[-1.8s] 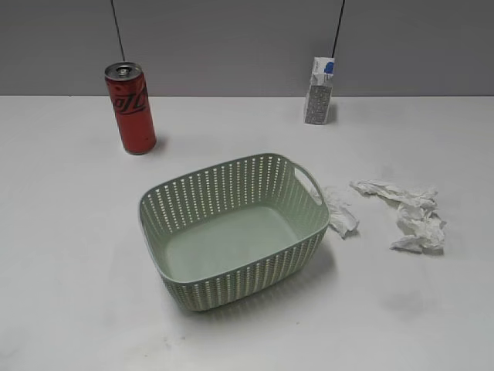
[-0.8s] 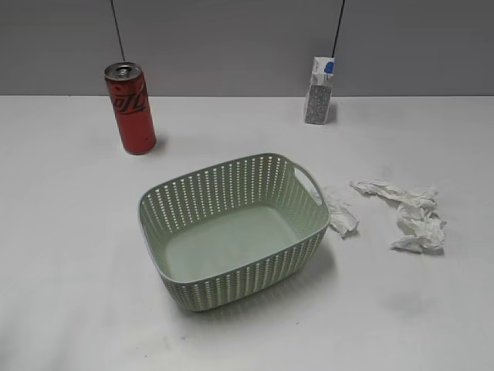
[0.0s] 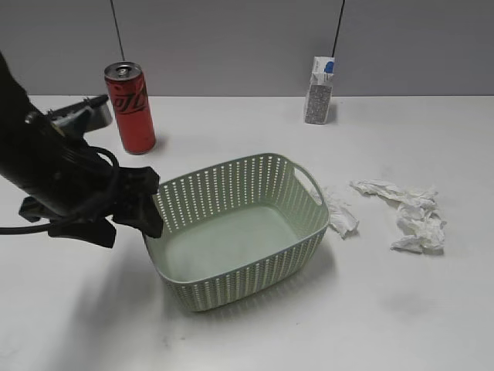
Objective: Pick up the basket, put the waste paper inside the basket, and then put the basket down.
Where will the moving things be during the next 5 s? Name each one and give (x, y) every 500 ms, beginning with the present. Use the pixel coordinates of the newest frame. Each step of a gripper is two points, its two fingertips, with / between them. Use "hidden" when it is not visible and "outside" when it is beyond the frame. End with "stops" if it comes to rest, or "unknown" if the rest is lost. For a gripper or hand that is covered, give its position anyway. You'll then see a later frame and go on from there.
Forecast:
green perforated plastic basket: (234, 230) (219, 227) (205, 224) (190, 216) (194, 207) (197, 204) (203, 201) (209, 197) (213, 192) stops
crumpled white paper wad: (420, 230) (420, 230) (420, 230) (420, 230) (420, 230) (420, 230) (421, 231) (422, 233) (420, 233) (371, 174) (298, 189)
robot's left gripper: (115, 239)/(156, 234) (141, 259)/(170, 254) (149, 241)/(149, 241) (116, 188)/(116, 188) (121, 194)/(121, 194) (125, 193)/(126, 193) (122, 193)/(122, 193) (124, 170)/(127, 171) (138, 168)/(140, 168) stops
robot's right gripper: outside outside outside outside outside outside outside (416, 217)/(448, 212) (412, 236)/(436, 232) (379, 186)/(381, 186) (253, 163)/(283, 150)

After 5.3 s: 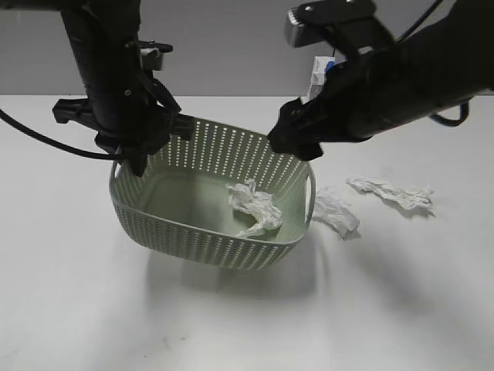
green perforated plastic basket: (211, 194) (210, 195) (209, 196) (209, 196) (209, 197) (203, 197) (185, 188) (181, 185) (195, 173) (228, 150) (246, 150)
crumpled white paper wad: (255, 209) (255, 210) (254, 210) (256, 211) (256, 213) (247, 216) (230, 206) (225, 202) (240, 189) (273, 161) (291, 161)
long twisted white paper: (391, 192) (390, 192) (381, 192) (294, 208) (228, 223) (225, 229) (209, 218) (207, 215) (222, 201) (252, 172) (269, 172)
small wrinkled white paper: (333, 211) (333, 211) (333, 211) (333, 211) (333, 211) (333, 210) (317, 188) (254, 104) (211, 160) (243, 155) (260, 159)
robot's left gripper: (136, 168)/(138, 169) (135, 169)/(138, 169) (134, 169)/(137, 170) (134, 169)/(137, 170) (132, 171)/(135, 172) (130, 172)/(134, 173) (104, 164)/(109, 165) (104, 165)/(108, 165) (108, 167)/(112, 167) (153, 148)/(157, 147) (176, 152)/(180, 152)
robot's right gripper: (276, 147)/(318, 130) (392, 177)/(431, 170) (400, 210)/(411, 207) (365, 115)/(365, 115) (252, 175)/(291, 156) (341, 189)/(377, 177) (346, 216)/(353, 214) (288, 86)/(288, 86) (254, 142)/(293, 119) (467, 139)/outside outside

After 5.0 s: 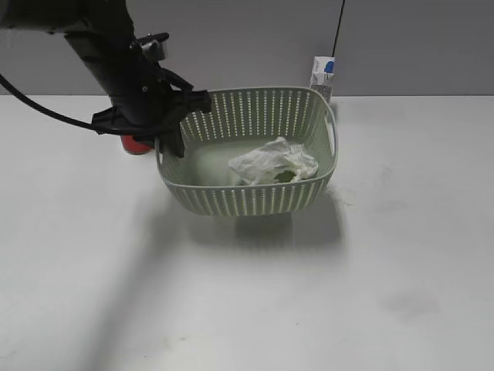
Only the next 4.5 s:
green perforated plastic basket: (247, 151) (241, 181) (224, 183) stops
crumpled white paper wad: (292, 162) (278, 191) (266, 192) (261, 192) stops
long twisted white paper: (270, 173) (259, 198) (244, 200) (239, 200) stops
small wrinkled white paper: (261, 160) (250, 190) (232, 192) stops
robot's left gripper: (176, 156)/(181, 156) (156, 178)/(198, 176) (92, 150)/(140, 155) (11, 40)/(63, 46) outside outside stops

